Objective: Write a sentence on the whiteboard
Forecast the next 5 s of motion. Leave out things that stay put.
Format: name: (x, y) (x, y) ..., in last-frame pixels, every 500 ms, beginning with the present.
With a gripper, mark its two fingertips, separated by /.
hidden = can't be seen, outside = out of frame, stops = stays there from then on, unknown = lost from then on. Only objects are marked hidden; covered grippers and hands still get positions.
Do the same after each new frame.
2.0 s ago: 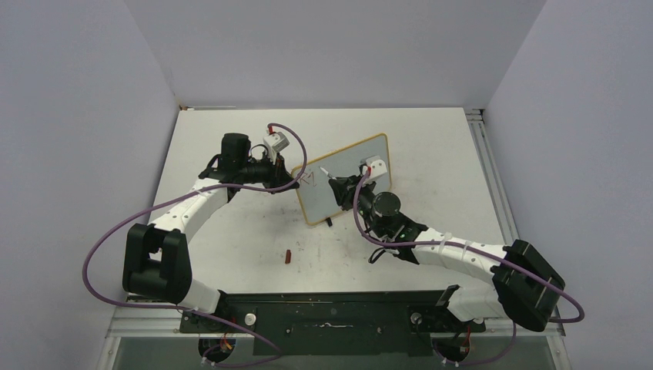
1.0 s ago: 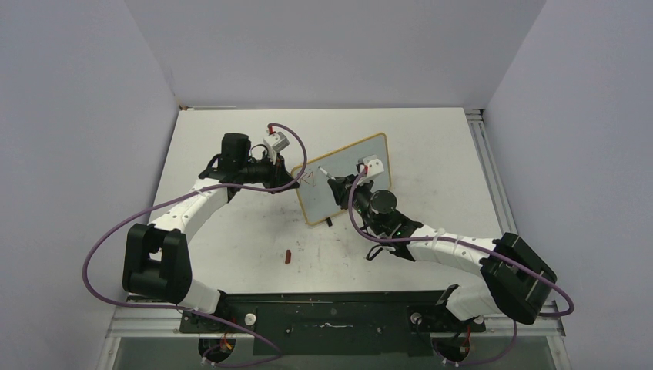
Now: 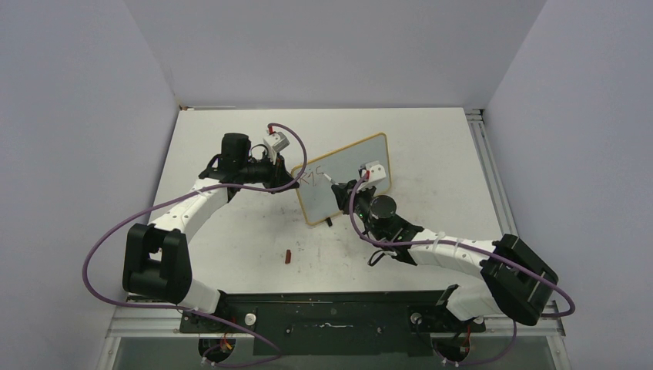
white marker pen: (335, 187) (336, 190) (334, 191) (343, 183) (341, 186) (344, 183) (343, 181) (343, 179) (341, 184) (343, 188) (348, 184)
robot's right gripper: (334, 185)/(338, 183) (333, 190)/(337, 189) (333, 190)/(337, 188) (341, 182)/(345, 181) (340, 184)/(344, 183) (343, 182)/(348, 180) (344, 180)/(348, 179) (341, 178)/(346, 177) (340, 183)/(344, 181) (343, 187)/(347, 186) (348, 182)/(353, 181)

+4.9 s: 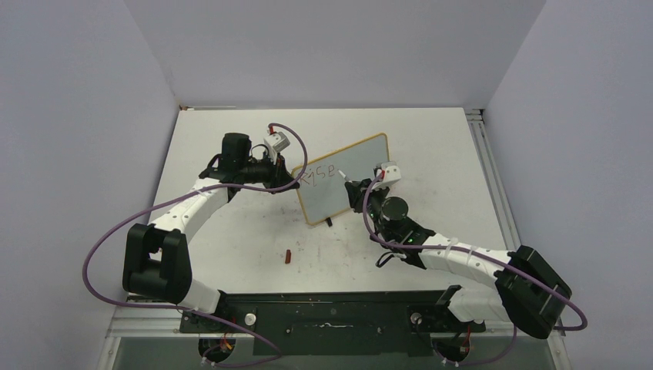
white marker pen: (348, 184) (350, 185) (349, 187) (355, 184) (359, 181) (364, 178) (362, 177) (357, 176) (356, 172) (359, 178) (359, 179)
robot's right gripper: (348, 182)/(352, 181) (349, 183)/(354, 182) (349, 185)/(353, 184) (354, 182)/(359, 181) (358, 179)/(363, 178) (363, 176)/(368, 175) (361, 174)/(365, 173) (356, 174)/(360, 172) (356, 170)/(360, 168) (358, 177)/(362, 175) (358, 177)/(362, 176)

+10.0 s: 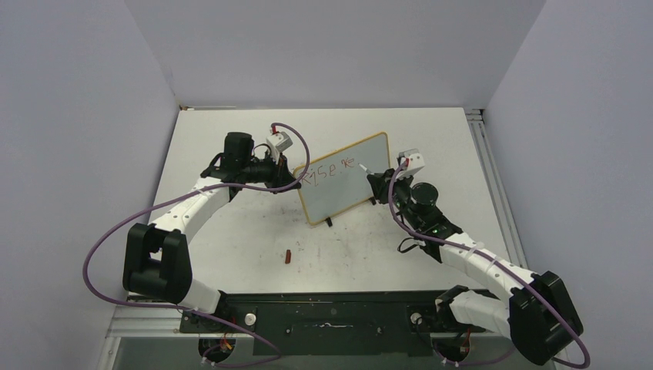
white marker pen: (370, 177) (377, 172) (374, 173) (371, 167) (372, 167) (373, 171) (373, 166) (374, 169) (379, 169) stops
robot's right gripper: (370, 175)/(374, 174) (377, 170)/(381, 169) (373, 171)/(376, 170) (371, 166)/(374, 165) (369, 167)/(373, 165) (371, 171)/(375, 170) (373, 166)/(377, 165) (374, 165)/(378, 164) (378, 171)/(382, 170) (381, 164)/(385, 163) (378, 165)/(382, 164)

